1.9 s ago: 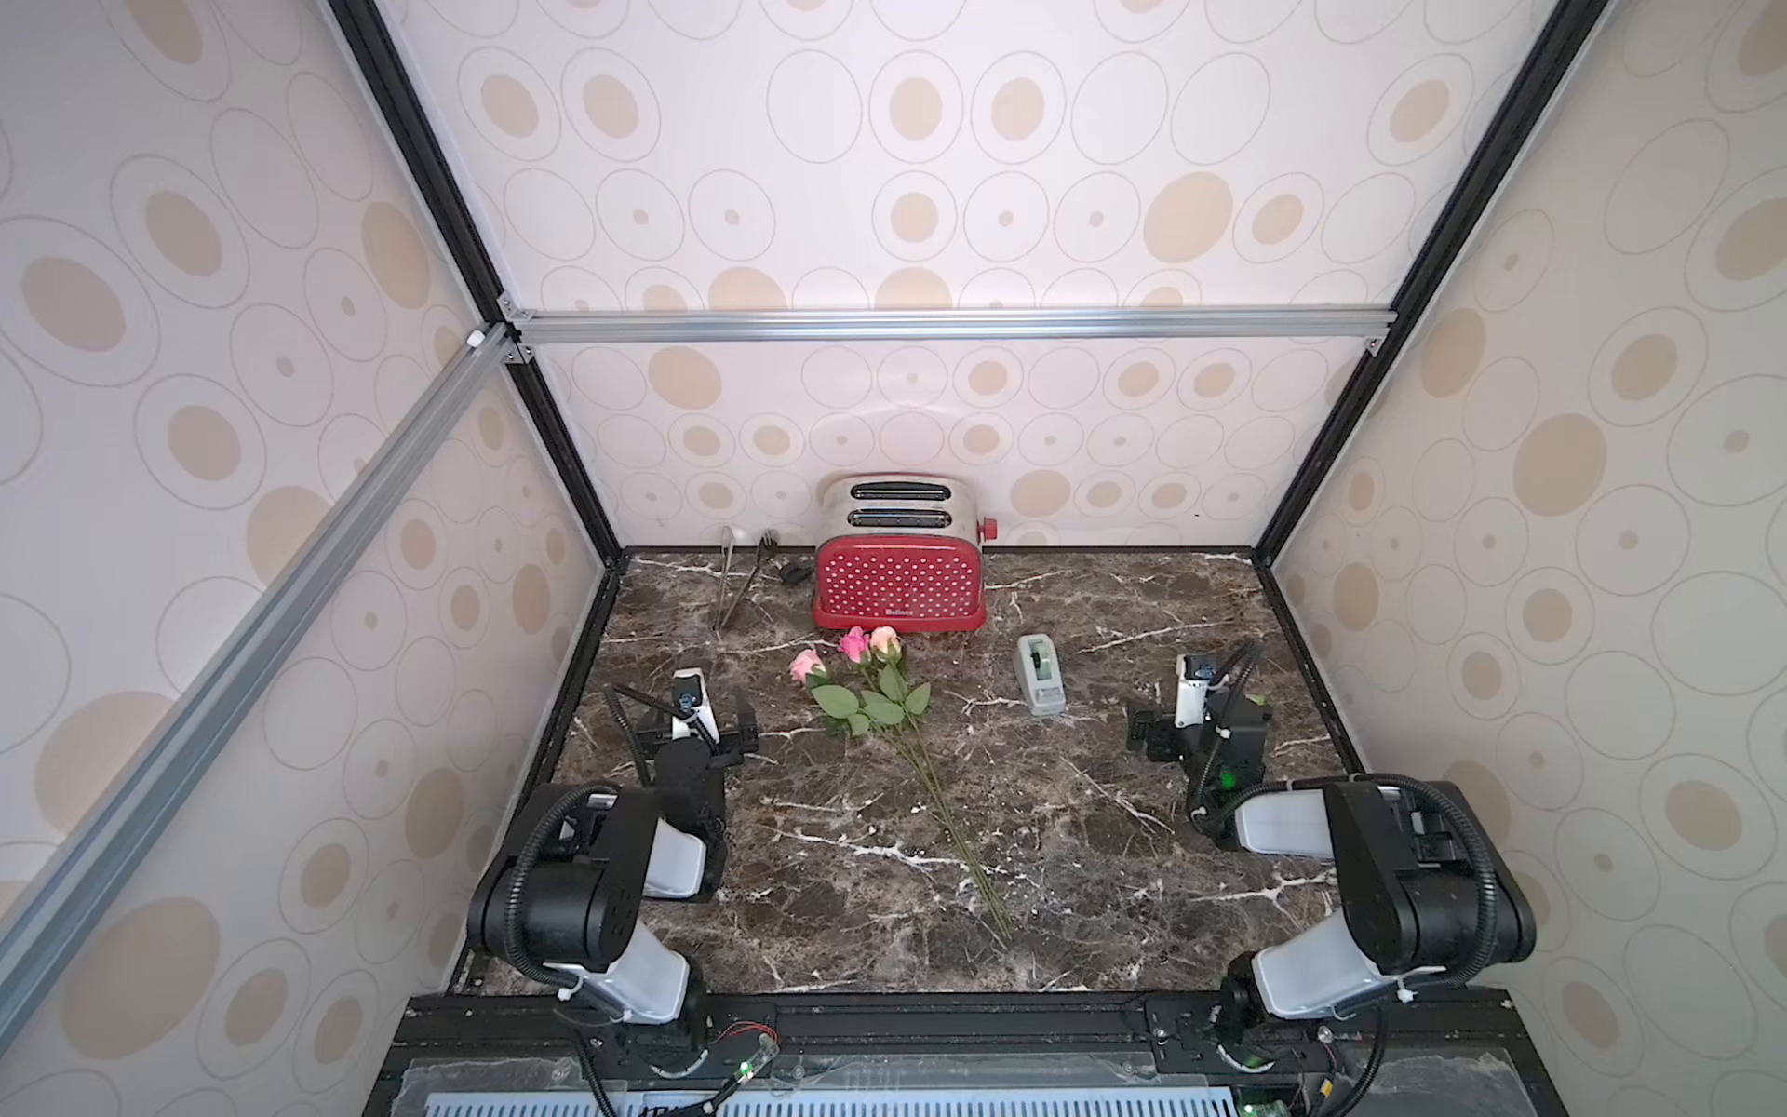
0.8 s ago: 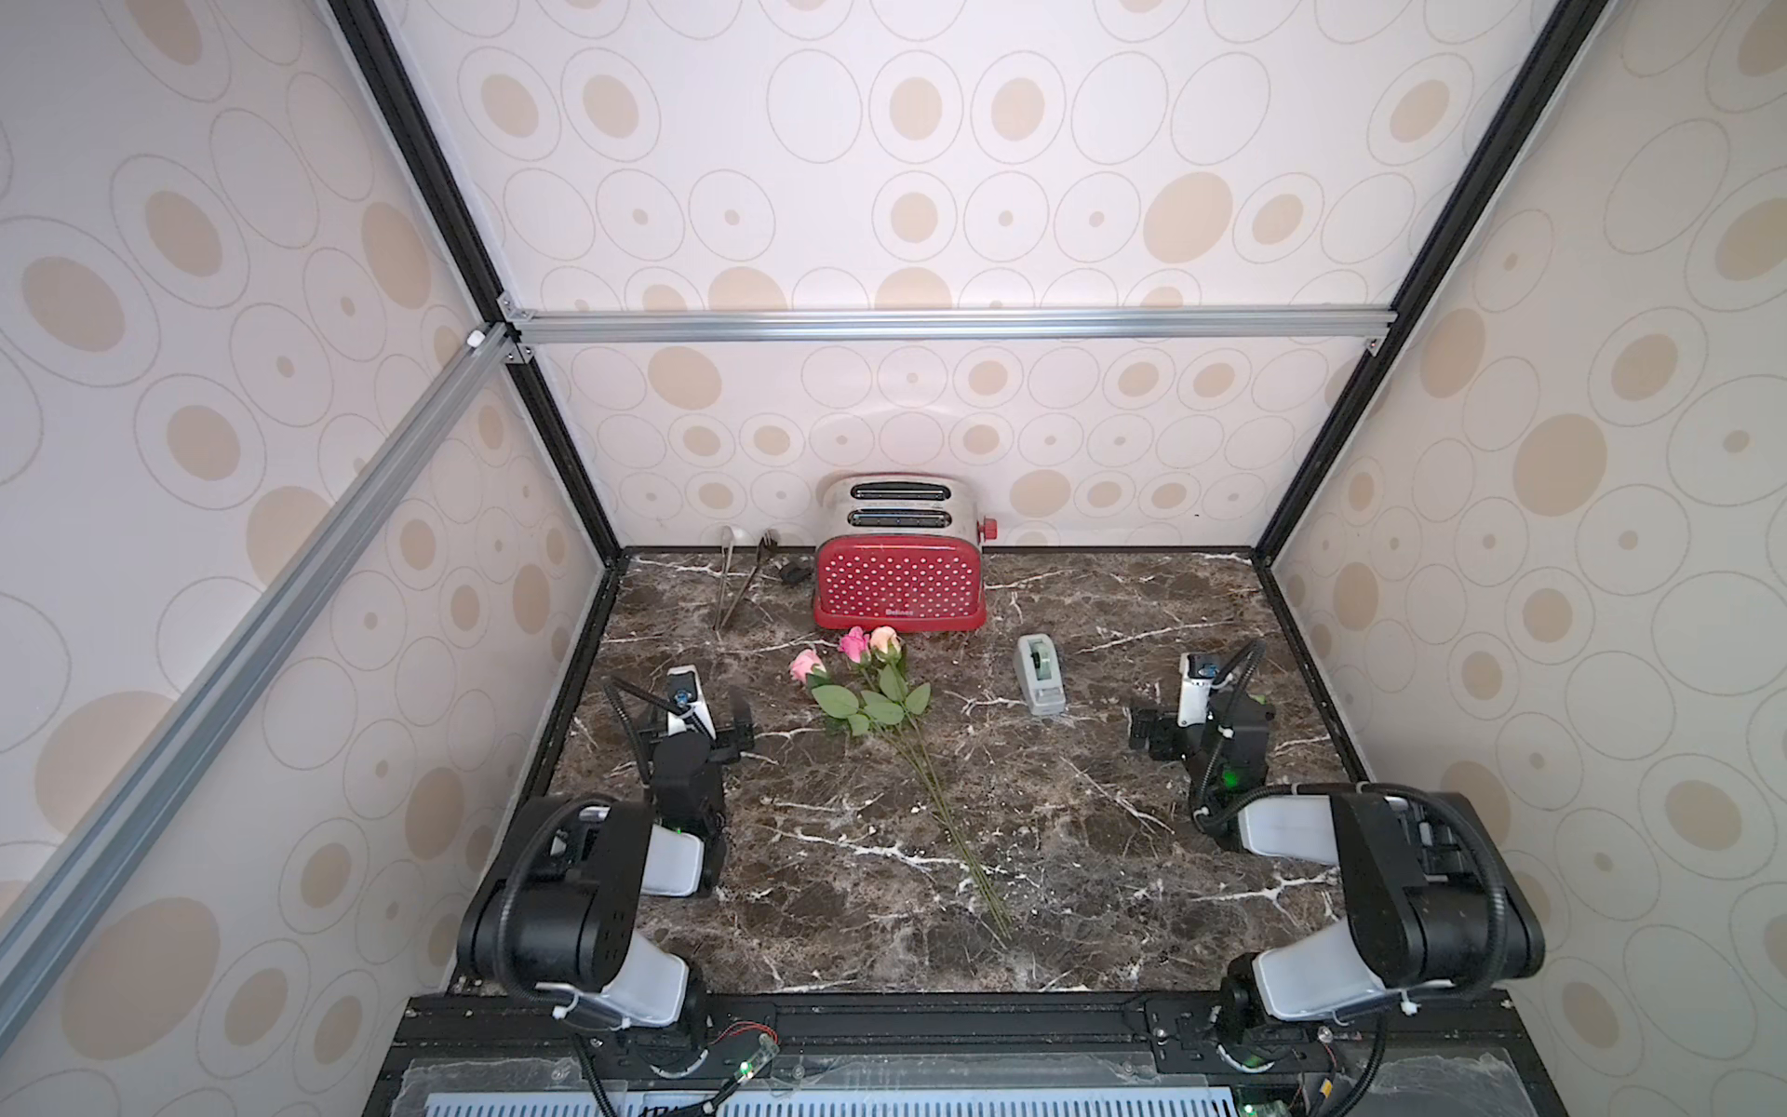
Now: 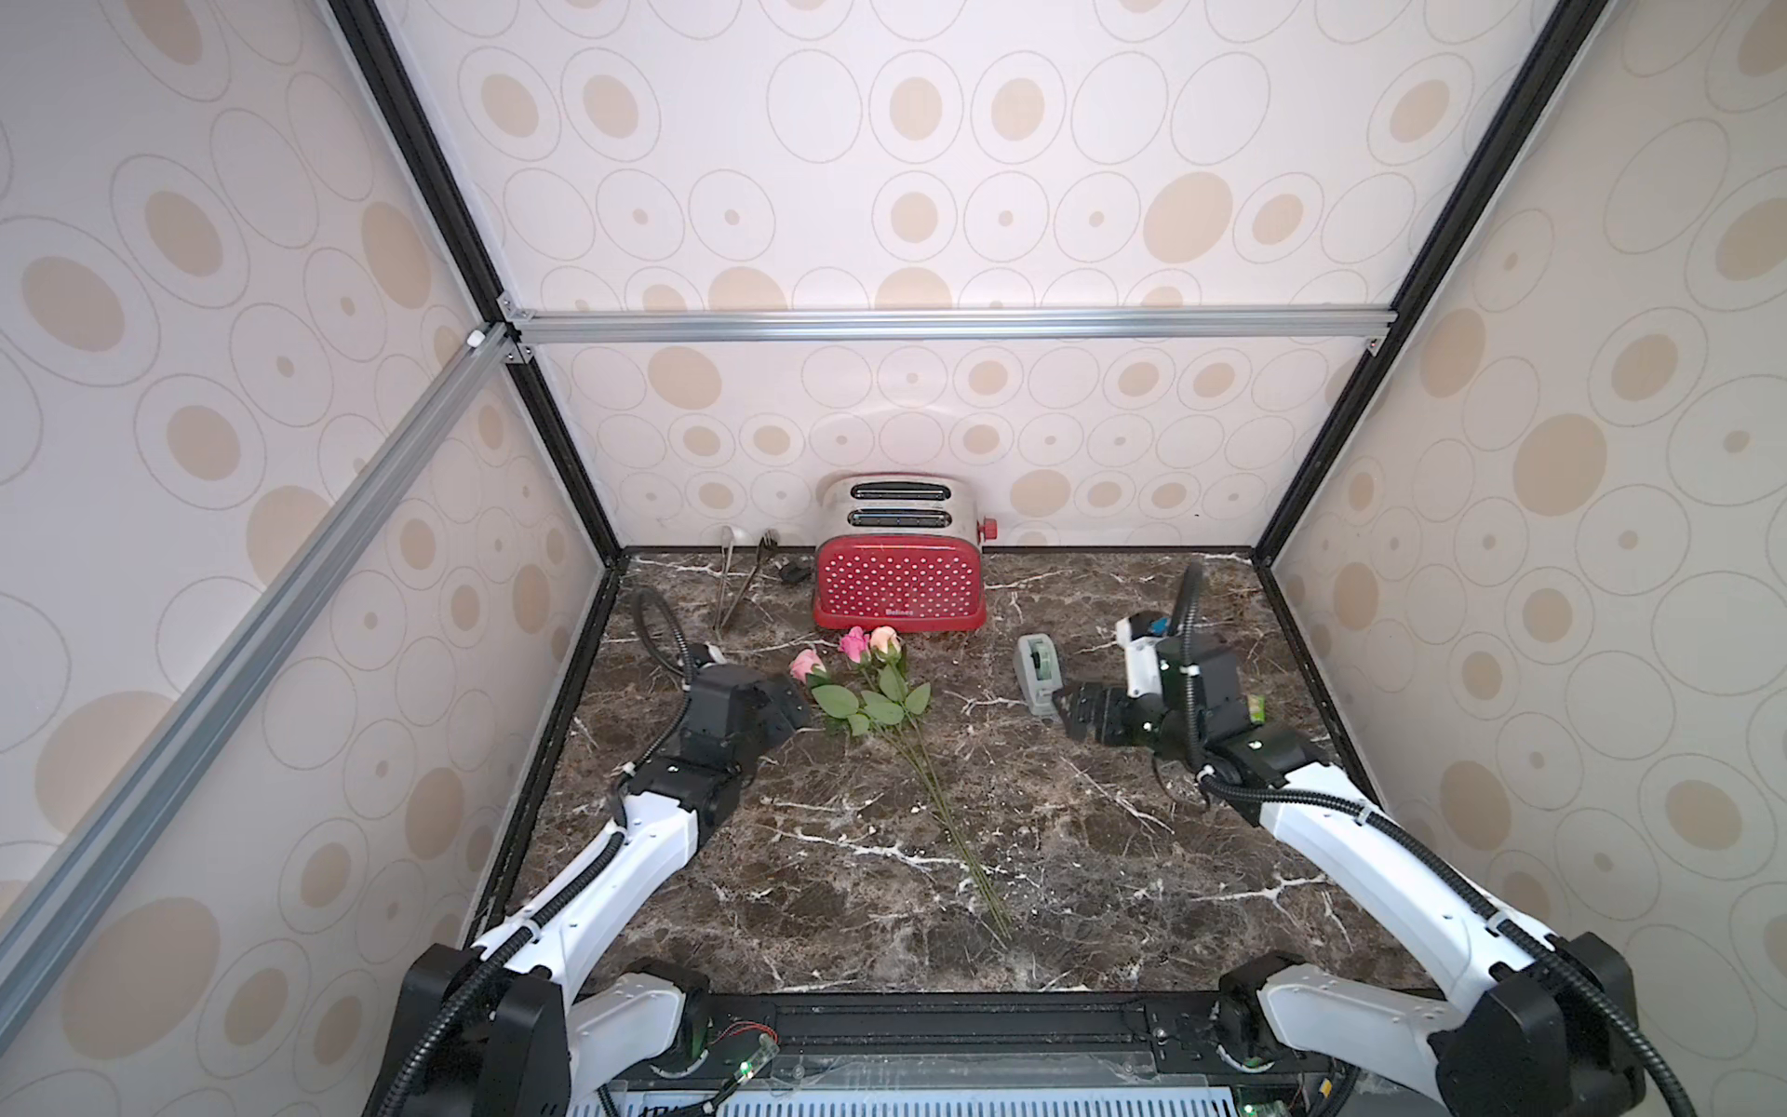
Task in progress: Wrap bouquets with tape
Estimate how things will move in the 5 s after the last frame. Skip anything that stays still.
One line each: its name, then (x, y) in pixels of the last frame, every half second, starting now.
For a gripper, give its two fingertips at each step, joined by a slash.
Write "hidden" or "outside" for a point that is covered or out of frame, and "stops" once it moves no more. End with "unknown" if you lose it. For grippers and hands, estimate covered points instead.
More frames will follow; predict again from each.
left gripper: (748, 681)/(801, 701) (799, 707)/(849, 732) (782, 720)/(832, 743) (782, 720)/(832, 743) (794, 731)/(841, 754) (814, 740)/(856, 768) (822, 747)/(862, 775) (815, 750)/(858, 774) (815, 754)/(860, 774) (829, 750)/(871, 776) (843, 745)/(882, 778)
right gripper: (1053, 707)/(1089, 687) (977, 832)/(986, 793) (933, 818)/(949, 790) (927, 818)/(955, 799) (924, 813)/(949, 799) (924, 814)/(946, 801) (922, 817)/(941, 804) stops

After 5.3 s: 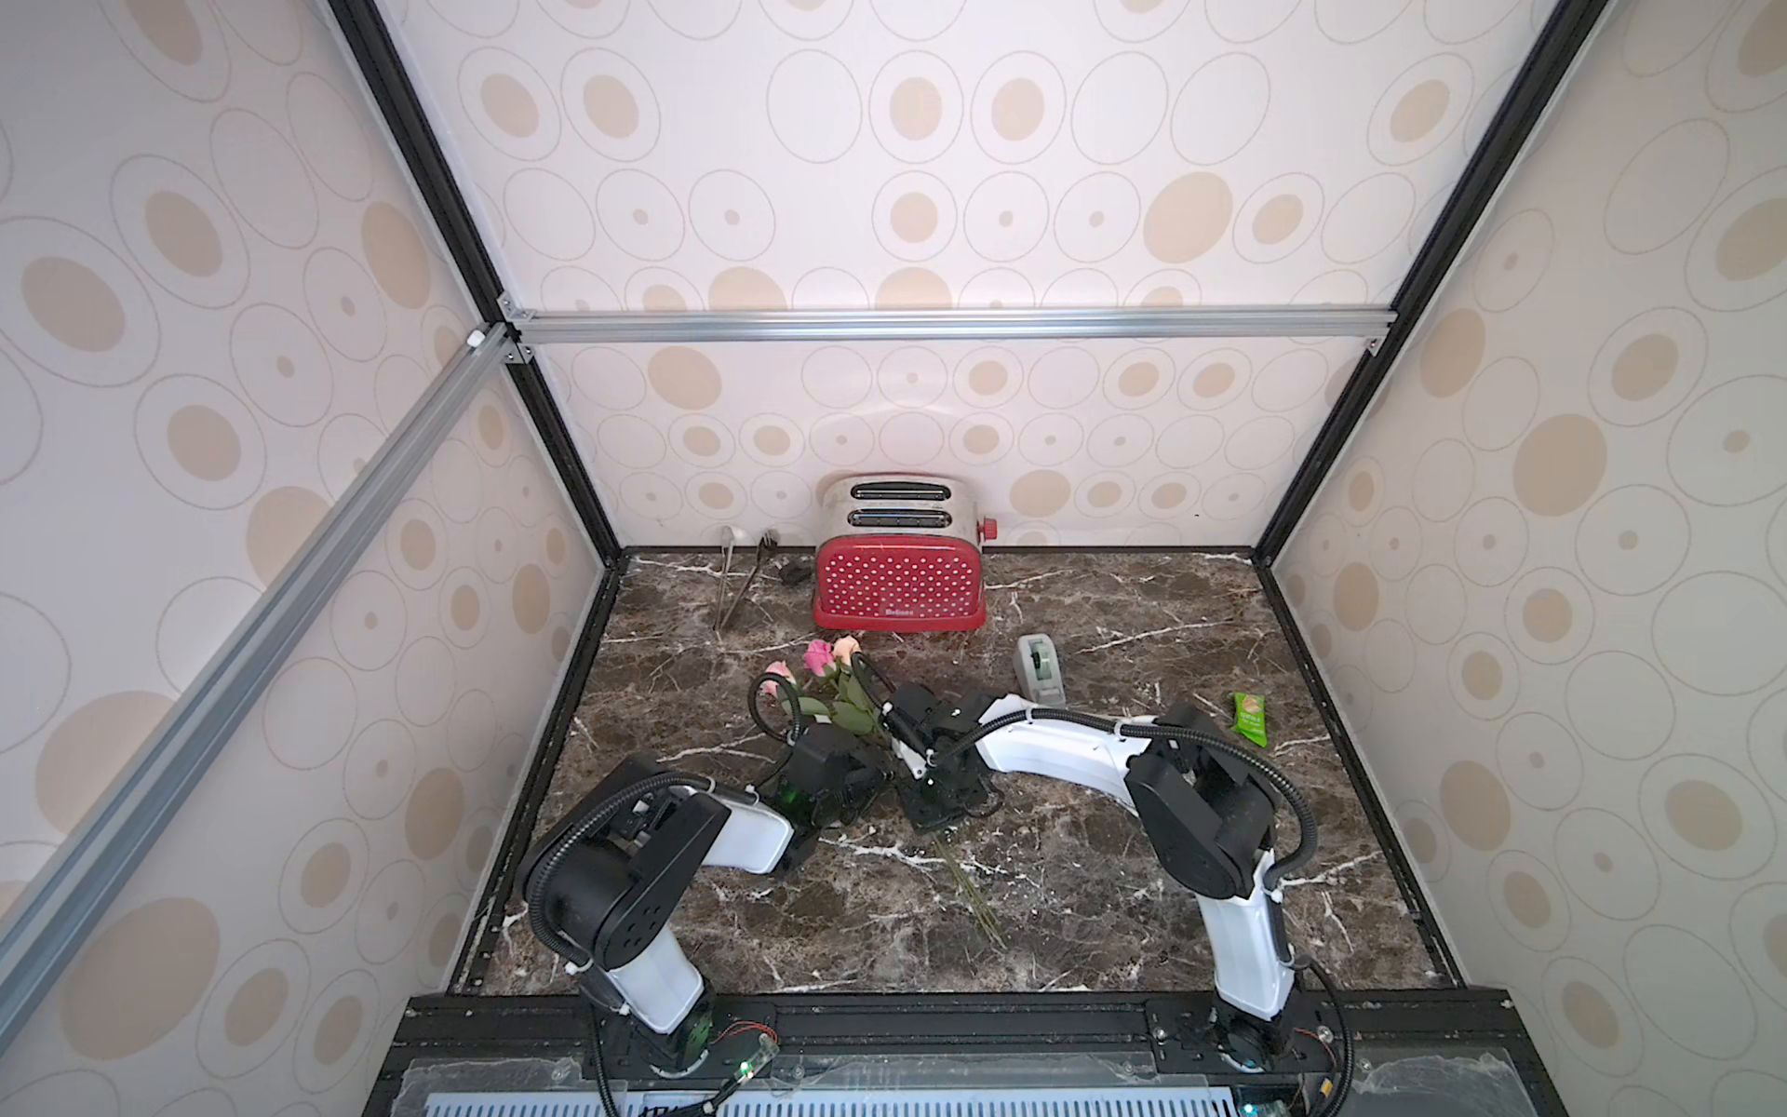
bouquet of pink and cream roses: (874, 751) (873, 750) (872, 749) (871, 747) (868, 743) (868, 746) (864, 748) (859, 750) (859, 748) (852, 723) (838, 672)
left gripper: (852, 743)/(888, 779) (854, 746)/(888, 781) (856, 749)/(888, 783) (857, 751)/(888, 785) (858, 751)/(888, 784) (860, 751)/(891, 782) (865, 757)/(891, 783) (871, 765)/(891, 784) (874, 768)/(888, 782) (870, 747)/(881, 758) (861, 697)/(872, 709)
right gripper: (913, 821)/(930, 810) (913, 819)/(929, 809) (913, 817)/(928, 808) (912, 815)/(927, 807) (911, 815)/(924, 806) (910, 813)/(921, 801) (907, 817)/(919, 806) (907, 822)/(919, 811) (906, 822)/(919, 807) (917, 795)/(926, 771) (972, 724)/(979, 696)

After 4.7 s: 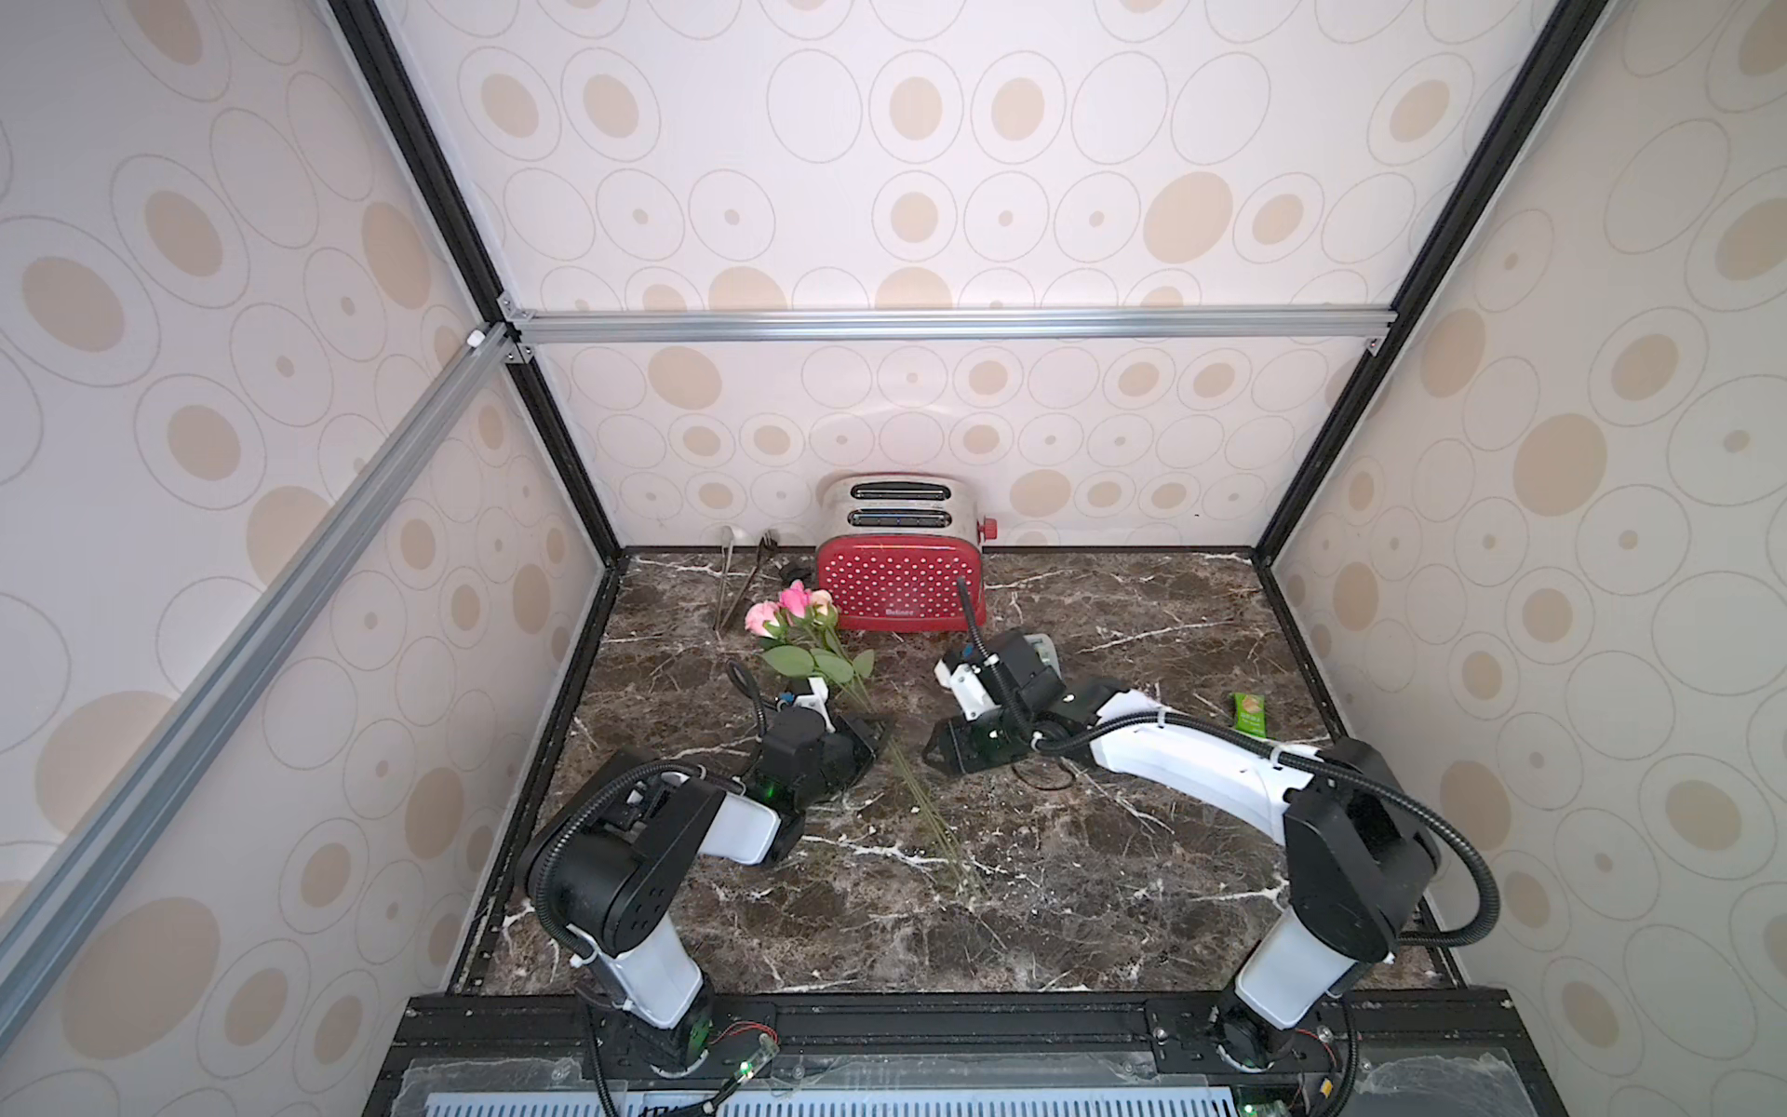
bouquet of pink and cream roses: (843, 701) (835, 653) (829, 637) (843, 656) (853, 675) (875, 681) (882, 667) stops
left gripper: (866, 726)/(877, 737) (858, 678)/(869, 689) (851, 661)/(862, 672) (866, 687)/(877, 698) (878, 700)/(889, 711) (900, 699)/(911, 710) (910, 687)/(921, 698) stops
right gripper: (930, 768)/(933, 740) (1000, 694)/(1010, 666) (1021, 673)/(1040, 648) (1002, 691)/(1022, 667) (1008, 700)/(1028, 675) (1013, 703)/(1030, 685) (1016, 701)/(1025, 690) stops

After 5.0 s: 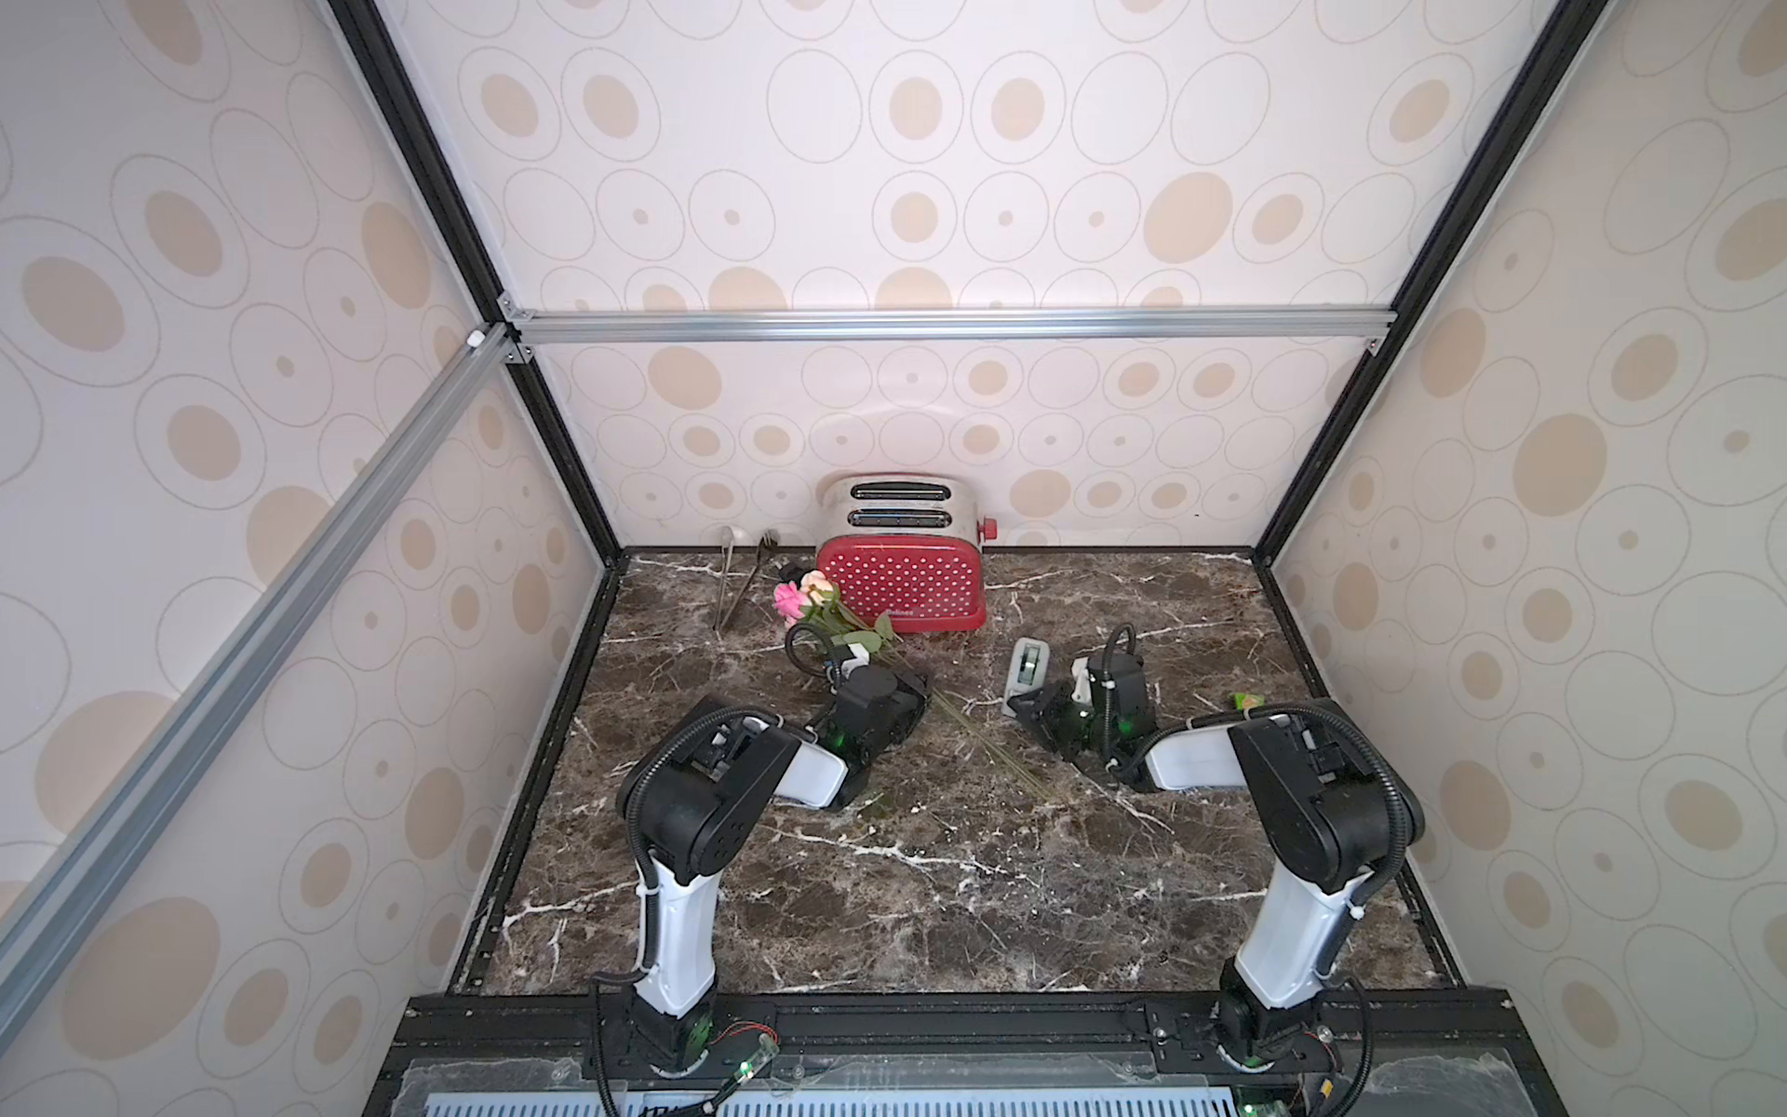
bouquet of pink and cream roses: (888, 665) (888, 665) (888, 665) (896, 667) (901, 669) (905, 670) (909, 668) (912, 667) (919, 674) stops
left gripper: (913, 681)/(924, 693) (913, 681)/(924, 693) (913, 681)/(924, 693) (921, 684)/(933, 695) (926, 684)/(937, 695) (930, 684)/(941, 695) (932, 682)/(943, 693) (935, 681)/(946, 693) (944, 687)/(955, 698) stops

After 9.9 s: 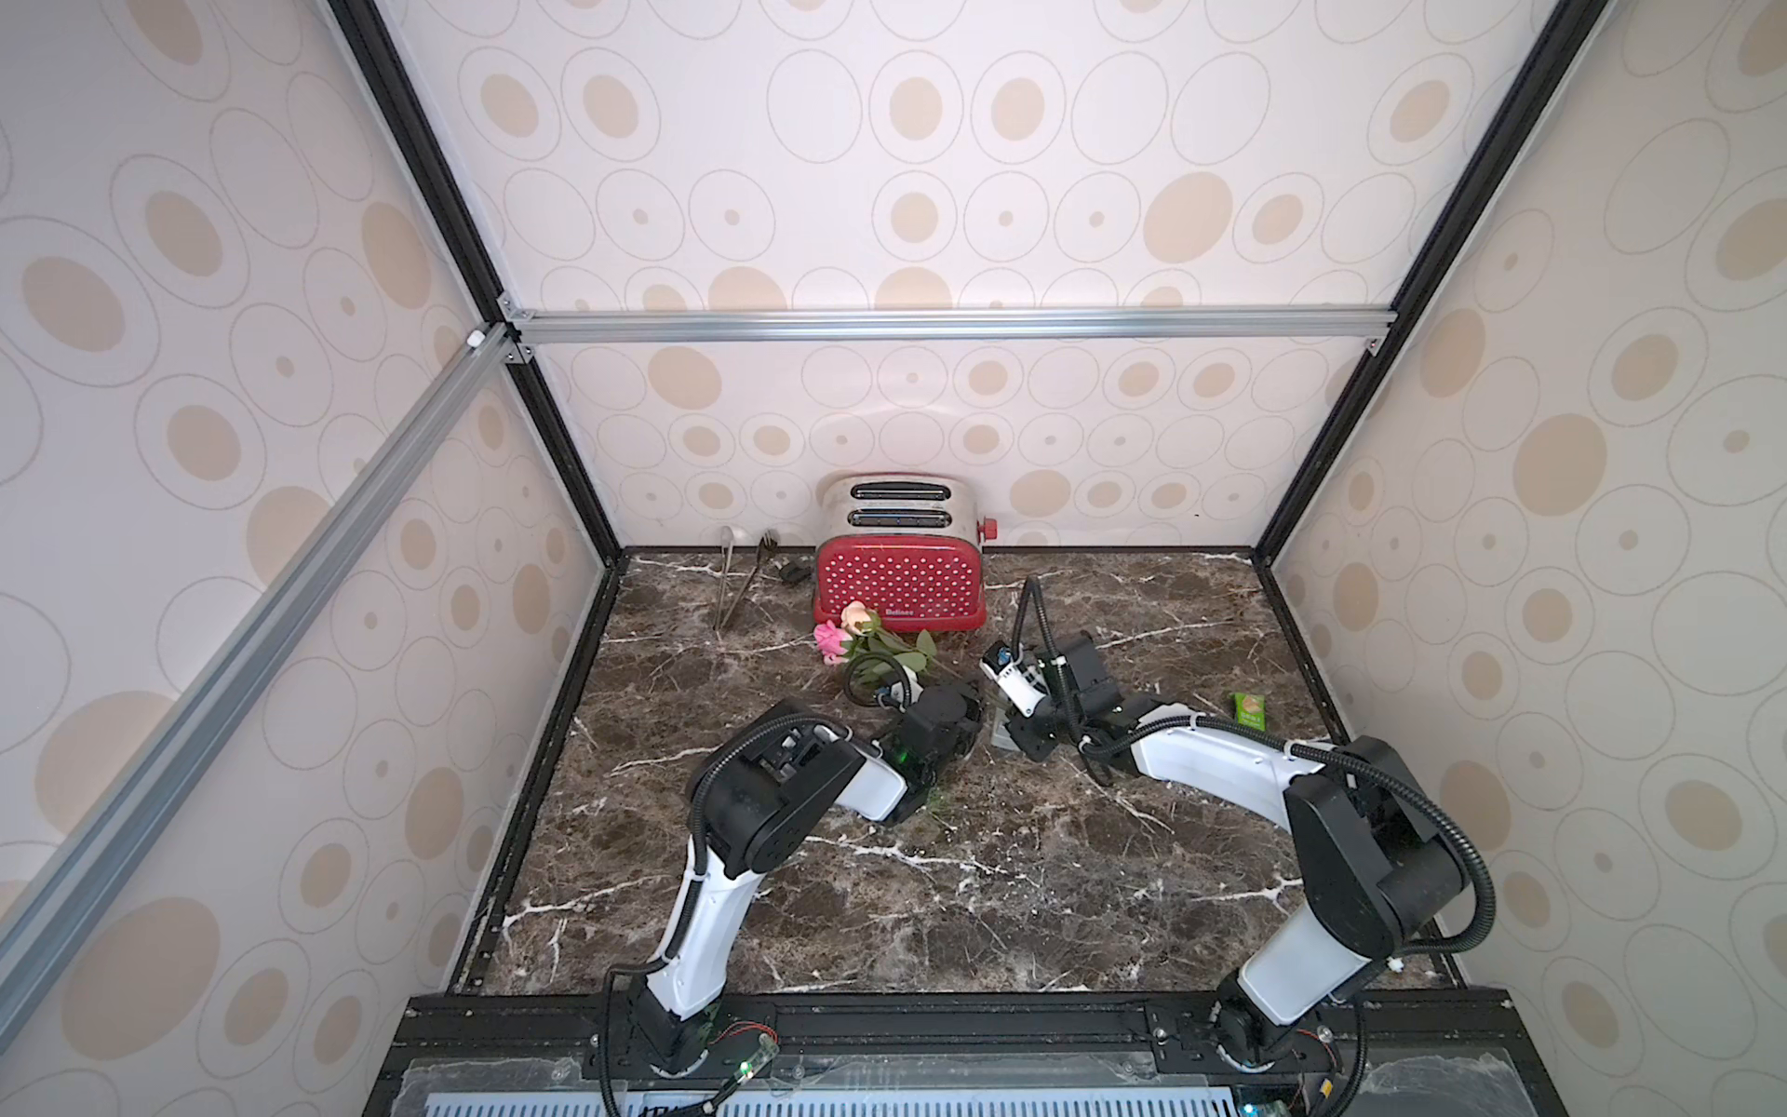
right gripper: (1016, 737)/(1025, 732) (1011, 746)/(1019, 740) (1011, 746)/(1019, 740) (1019, 734)/(1027, 728) (1023, 709)/(1030, 702) (1020, 698)/(1026, 690) (1021, 696)/(1027, 688) (1020, 698)/(1025, 689) (1015, 705)/(1020, 696) (1014, 709)/(1021, 698) (1025, 718)/(1017, 694)

